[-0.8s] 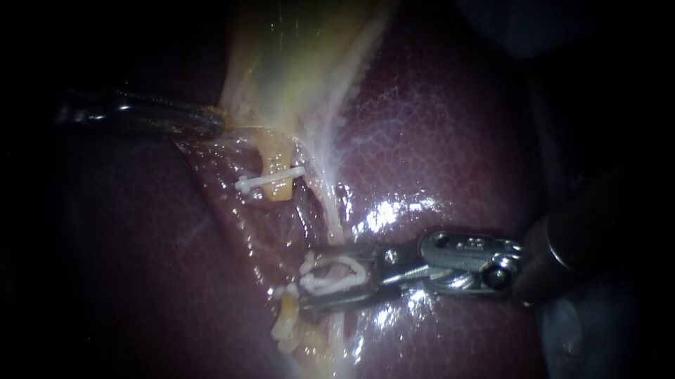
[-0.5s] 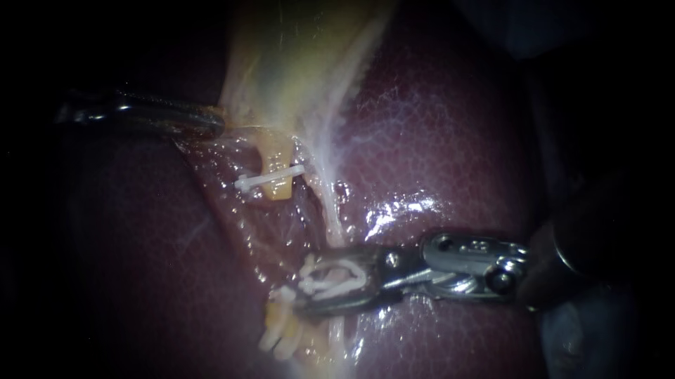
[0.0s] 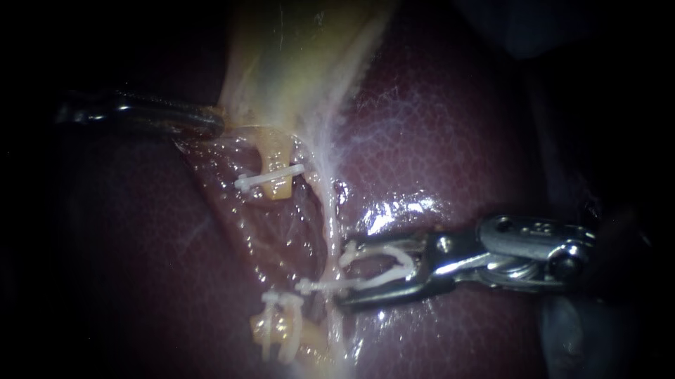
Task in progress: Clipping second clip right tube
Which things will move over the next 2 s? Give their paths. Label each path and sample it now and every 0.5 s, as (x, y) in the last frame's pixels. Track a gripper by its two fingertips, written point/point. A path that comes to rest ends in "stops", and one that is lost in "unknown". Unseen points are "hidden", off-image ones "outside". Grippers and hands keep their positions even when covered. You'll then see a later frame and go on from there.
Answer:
white surgical clip: (364, 267) (355, 262) (337, 265) (321, 271) (320, 274)
right gripper: (346, 251)/(335, 302) (335, 244)/(329, 288) (314, 249)/(309, 286) (294, 260)/(287, 295) (289, 264)/(281, 302)

